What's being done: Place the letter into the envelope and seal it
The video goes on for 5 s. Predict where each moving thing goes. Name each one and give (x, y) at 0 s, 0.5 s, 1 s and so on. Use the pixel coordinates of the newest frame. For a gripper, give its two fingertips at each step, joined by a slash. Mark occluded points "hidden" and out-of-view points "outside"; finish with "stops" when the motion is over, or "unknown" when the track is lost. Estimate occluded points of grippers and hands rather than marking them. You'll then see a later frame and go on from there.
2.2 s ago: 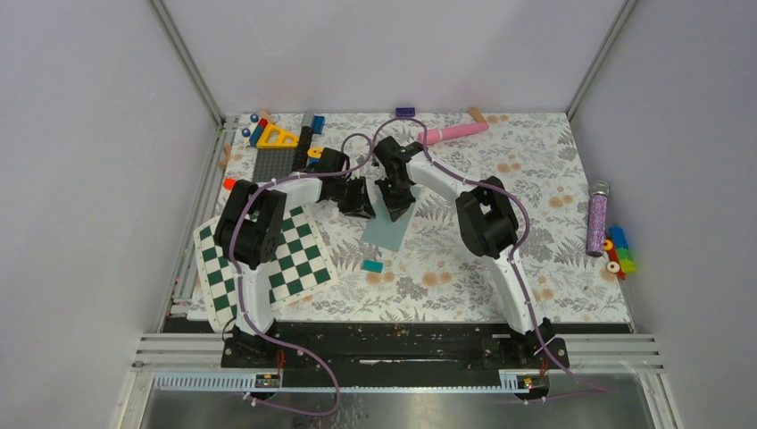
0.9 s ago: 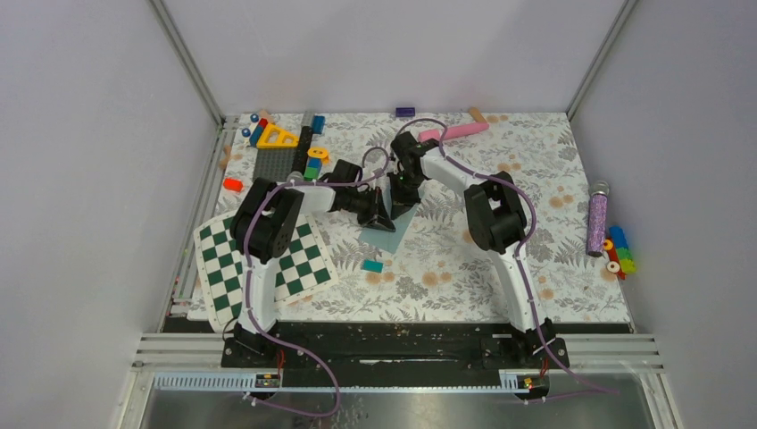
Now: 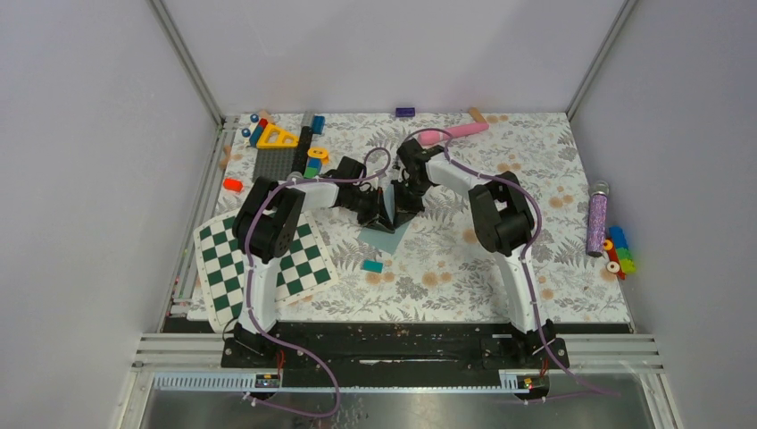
robot's right gripper: (395, 226)/(395, 226) (399, 209)/(399, 209) (396, 221)/(396, 221) (395, 223)/(395, 223) (398, 216)/(398, 216) (394, 222)/(394, 222) (402, 213)/(402, 213) stops

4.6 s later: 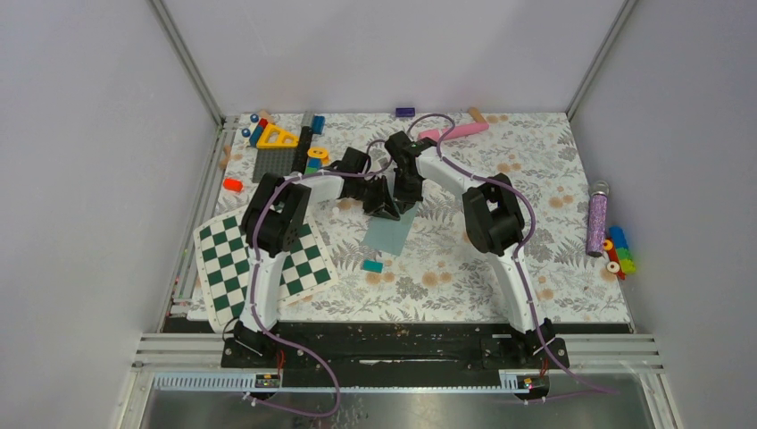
robot's left gripper: (400, 218)/(400, 218) (399, 222)/(399, 222) (396, 230)/(396, 230) (401, 222)/(401, 222) (393, 228)/(393, 228) (387, 234)/(387, 234) (388, 237)/(388, 237) (401, 228)/(401, 228) (408, 218)/(410, 218) (400, 184)/(403, 184) (336, 181)/(360, 179)
robot's right gripper: (402, 212)/(402, 212) (402, 212)/(402, 212) (402, 212)/(402, 212) (402, 212)/(402, 212) (402, 212)/(402, 212) (402, 212)/(402, 212) (402, 210)/(402, 210) (440, 157)/(444, 158) (439, 174)/(448, 173) (434, 173)/(447, 172) (419, 176)/(441, 171)

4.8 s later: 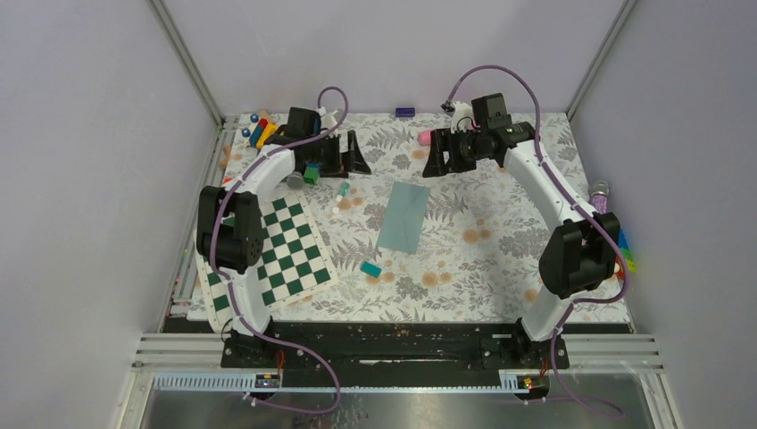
green and white glue stick: (343, 191) (343, 191) (343, 191) (343, 191) (347, 187) (368, 175) (396, 184) hidden hidden hidden hidden
robot's left gripper: (350, 175)/(371, 172) (325, 186)/(351, 187) (331, 187)/(349, 188) (340, 189)/(350, 191) (339, 193)/(342, 193) (347, 187)/(350, 188) (386, 190)/(388, 193) (392, 197)/(394, 201) stops
robot's right gripper: (424, 174)/(443, 171) (413, 183)/(433, 175) (412, 185)/(431, 177) (415, 183)/(435, 174) (416, 182)/(436, 171) (423, 173)/(443, 171) (411, 183)/(422, 193) (407, 180)/(413, 190) (402, 189)/(406, 195) (403, 192)/(407, 197) (406, 195)/(408, 197)

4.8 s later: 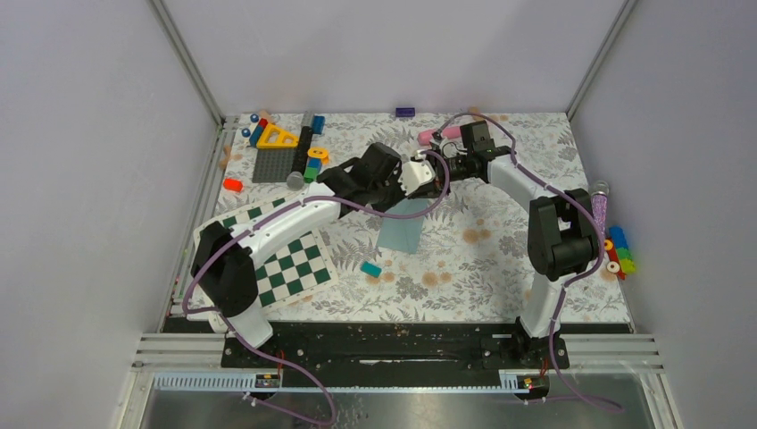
robot's left gripper: (393, 200)/(395, 203) (400, 210)/(401, 213) (410, 222)/(410, 223) (399, 220)/(401, 222) (396, 215)/(399, 219) (400, 214)/(402, 218) (400, 213)/(402, 217) (400, 213)/(402, 216) (398, 212)/(400, 215) (401, 214)/(403, 217) (411, 227)/(412, 229)
robot's right gripper: (404, 193)/(407, 196) (409, 202)/(411, 203) (418, 211)/(419, 209) (413, 194)/(421, 194) (409, 204)/(418, 212) (407, 205)/(414, 212) (407, 200)/(413, 207) (410, 203)/(413, 208) (412, 205)/(415, 209) (415, 206)/(416, 207) (423, 215)/(424, 215)

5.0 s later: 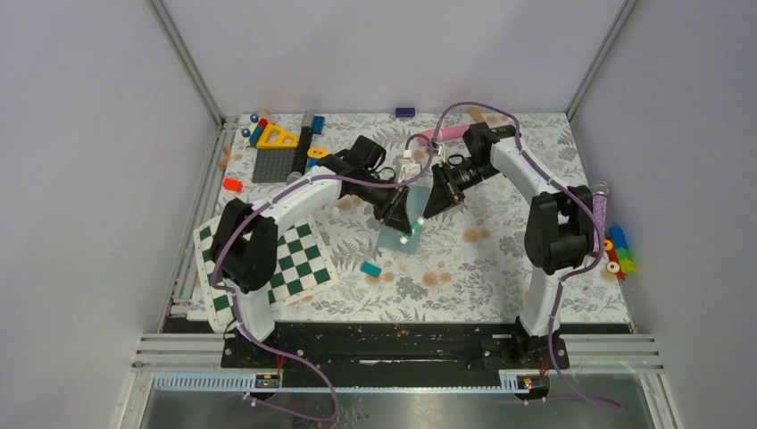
green and white glue stick: (413, 231) (413, 232) (413, 232) (413, 231) (413, 231) (414, 230) (415, 232) (419, 220) (424, 210) stops
robot's left gripper: (412, 230)/(413, 232) (412, 232)/(413, 233) (412, 229)/(413, 230) (412, 228)/(413, 229) (412, 227)/(413, 228) (413, 226)/(414, 227) (411, 225)/(414, 229) (358, 186)/(379, 196) (327, 195)/(345, 205) (332, 207)/(343, 215) (335, 210)/(337, 211)
robot's right gripper: (424, 216)/(425, 216) (425, 215)/(430, 212) (417, 219)/(422, 217) (416, 217)/(419, 217) (416, 216)/(418, 216) (416, 219)/(418, 219) (416, 222)/(418, 222) (421, 214)/(423, 213) (429, 200)/(432, 198) stops

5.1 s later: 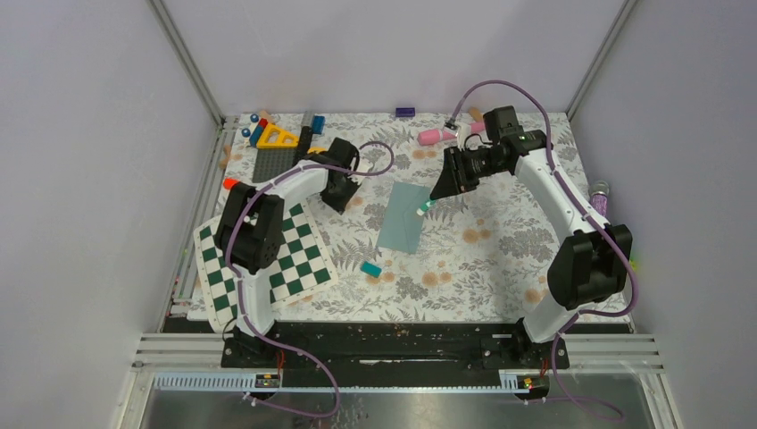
green and white glue stick: (427, 206) (428, 172) (428, 144) (422, 144) (422, 149) (418, 154) stops
robot's left gripper: (339, 210)/(340, 211) (378, 136)/(380, 136) (390, 152)/(391, 151) (396, 155)/(397, 154) (393, 153)/(393, 152) (392, 152)/(392, 151) (393, 154)/(394, 153) stops
robot's right gripper: (432, 196)/(435, 195) (437, 152)/(440, 155) (438, 136)/(438, 141) (431, 139)/(430, 143) (431, 143)/(431, 147) (427, 150)/(427, 154) stops

